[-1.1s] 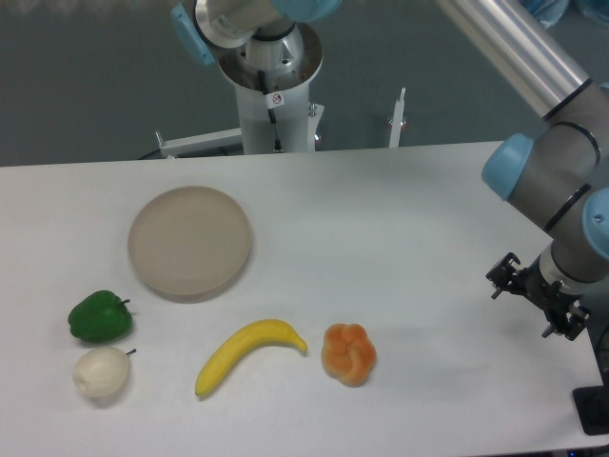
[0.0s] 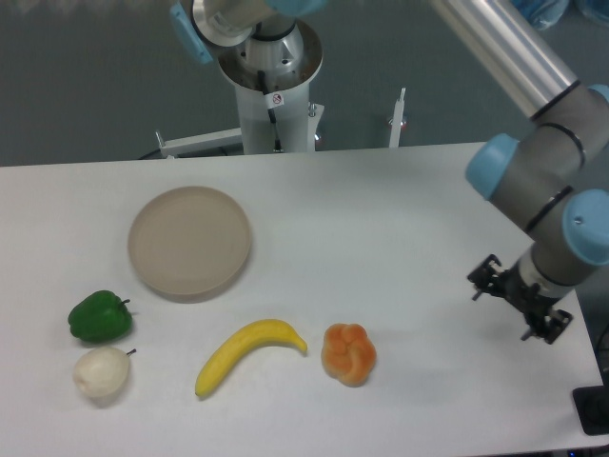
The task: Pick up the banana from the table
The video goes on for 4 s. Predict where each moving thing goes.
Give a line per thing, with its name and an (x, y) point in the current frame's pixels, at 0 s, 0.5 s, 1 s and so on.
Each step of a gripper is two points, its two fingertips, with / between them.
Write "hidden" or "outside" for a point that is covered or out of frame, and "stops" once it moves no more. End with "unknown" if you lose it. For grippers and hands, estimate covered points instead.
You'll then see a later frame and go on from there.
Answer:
yellow banana: (245, 350) (245, 350) (245, 350) (245, 350) (245, 350) (245, 350) (247, 351) (270, 350) (359, 325)
gripper: (526, 335)/(481, 299) (424, 342)/(383, 303) (298, 363)/(260, 323) (270, 368)/(232, 329) (261, 367)/(222, 330) (250, 375)/(211, 342) (232, 366)/(224, 359) (242, 364)/(237, 361) (331, 354)/(325, 351)

